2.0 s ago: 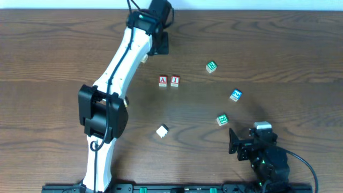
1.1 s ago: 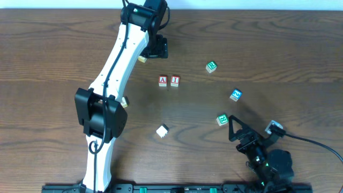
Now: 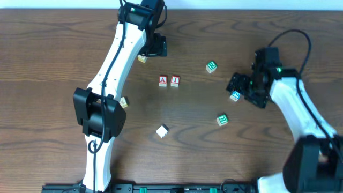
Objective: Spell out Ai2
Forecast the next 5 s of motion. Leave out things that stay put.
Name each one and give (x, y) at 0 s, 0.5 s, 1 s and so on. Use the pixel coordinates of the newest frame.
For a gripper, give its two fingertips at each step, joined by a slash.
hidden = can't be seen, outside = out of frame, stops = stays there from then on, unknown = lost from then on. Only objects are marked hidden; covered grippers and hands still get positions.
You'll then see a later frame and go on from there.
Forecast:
blue 2 block: (236, 95) (236, 95) (236, 95) (236, 95) hidden hidden (194, 79) (190, 79) (186, 83) stops
robot's left gripper: (133, 54)/(159, 54) (132, 54)/(157, 53) (132, 54)/(157, 53) (132, 54)/(157, 53) (130, 53)/(156, 52) (102, 51)/(127, 46) (100, 51)/(125, 46) (100, 51)/(125, 46) (95, 48)/(120, 45) (87, 48)/(113, 43) (87, 48)/(113, 43)
robot's right gripper: (228, 89)/(250, 101) (229, 88)/(248, 97) (230, 92)/(243, 98) (230, 95)/(239, 99) (232, 95)/(238, 96) (204, 82)/(209, 80) (188, 82)/(192, 79) (195, 78)/(198, 73) (185, 91)/(186, 86) (190, 87)/(190, 81) (188, 84)/(188, 78)

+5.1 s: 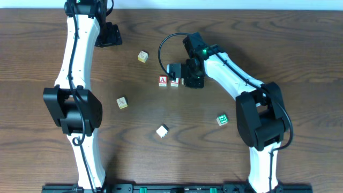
robot's left gripper: (87, 48)/(113, 43) (87, 46)/(113, 42) (87, 46)/(113, 42) (87, 46)/(113, 42) (87, 44)/(113, 40) (98, 58)/(124, 49) (129, 57)/(130, 57) (151, 68)/(151, 68) (150, 82)/(150, 81) (151, 77)/(151, 77) (156, 79)/(156, 79)
robot's right gripper: (188, 84)/(188, 79) (187, 86)/(188, 81) (187, 87)/(188, 81) (187, 87)/(188, 79) (186, 92)/(189, 72) (181, 77)/(187, 69) (208, 80)/(208, 80) (210, 78)/(210, 78) (203, 83)/(203, 83) (199, 84)/(199, 84) (198, 83)/(198, 83)

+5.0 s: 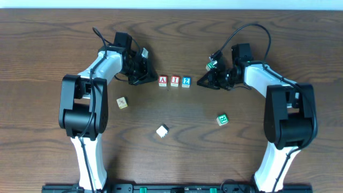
robot's left gripper: (156, 79)/(156, 79) (158, 80)/(158, 80) (157, 80)/(157, 80) (158, 80)/(159, 80) (160, 80)/(160, 79) (160, 79)/(161, 79) (162, 80)/(162, 80) (152, 78)/(153, 77) (128, 49)/(128, 49) (110, 68)/(115, 68) (100, 77)/(122, 78)
robot's right gripper: (198, 83)/(198, 83) (196, 82)/(196, 82) (193, 83)/(193, 83) (190, 83)/(190, 83) (190, 82)/(190, 82) (188, 82)/(188, 82) (188, 82)/(188, 82) (202, 83)/(202, 83) (236, 58)/(236, 58) (250, 86)/(257, 85) (241, 96)/(262, 91)

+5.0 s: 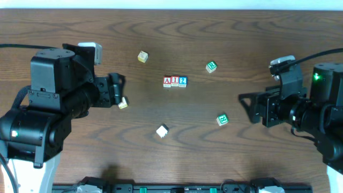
robot's left gripper: (100, 77)/(122, 78) (95, 82)/(127, 83) (75, 90)/(111, 92) (65, 121)/(98, 122) (81, 132)/(108, 132) stops
robot's right gripper: (241, 96)/(262, 91) (236, 101)/(267, 93) (236, 101)/(267, 93) (236, 101)/(267, 93) (236, 101)/(267, 93) (236, 101)/(267, 93) (236, 101)/(267, 93) (236, 101)/(267, 93) (237, 97)/(269, 82) (230, 128)/(257, 111) (226, 140)/(252, 125)

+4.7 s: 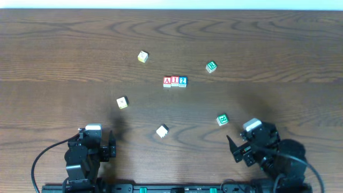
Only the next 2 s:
robot's right gripper: (228, 136)/(254, 120) (226, 141)/(250, 127) (224, 142)/(248, 128) stops

